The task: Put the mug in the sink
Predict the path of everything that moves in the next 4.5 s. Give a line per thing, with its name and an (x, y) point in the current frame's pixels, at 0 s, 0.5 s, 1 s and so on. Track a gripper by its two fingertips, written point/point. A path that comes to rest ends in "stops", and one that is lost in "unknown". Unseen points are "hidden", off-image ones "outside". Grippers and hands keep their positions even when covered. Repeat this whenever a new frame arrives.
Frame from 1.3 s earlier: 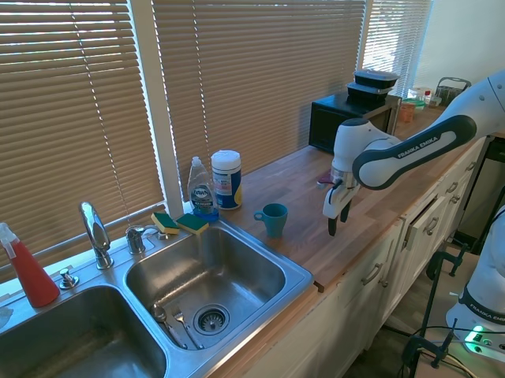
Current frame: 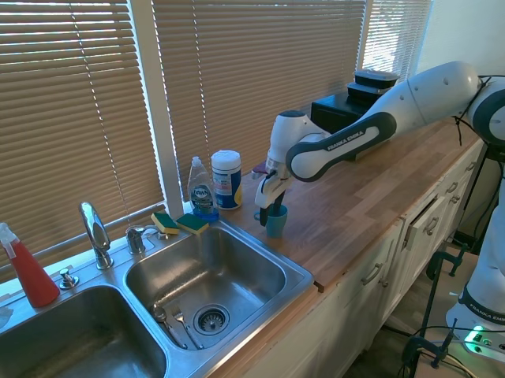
teal mug: (273, 220) (273, 220) (273, 220) (274, 220) (267, 223) (243, 240) (227, 255) (223, 267) (220, 280) (218, 287)
gripper: (276, 213)/(265, 225) (274, 224)/(262, 236) (273, 227)/(264, 236) (272, 229)/(267, 233) (267, 228)/(267, 228) (238, 236)/(238, 236) (217, 274)/(217, 274) (214, 294)/(214, 294) (212, 297)/(212, 298) (211, 286)/(205, 294)

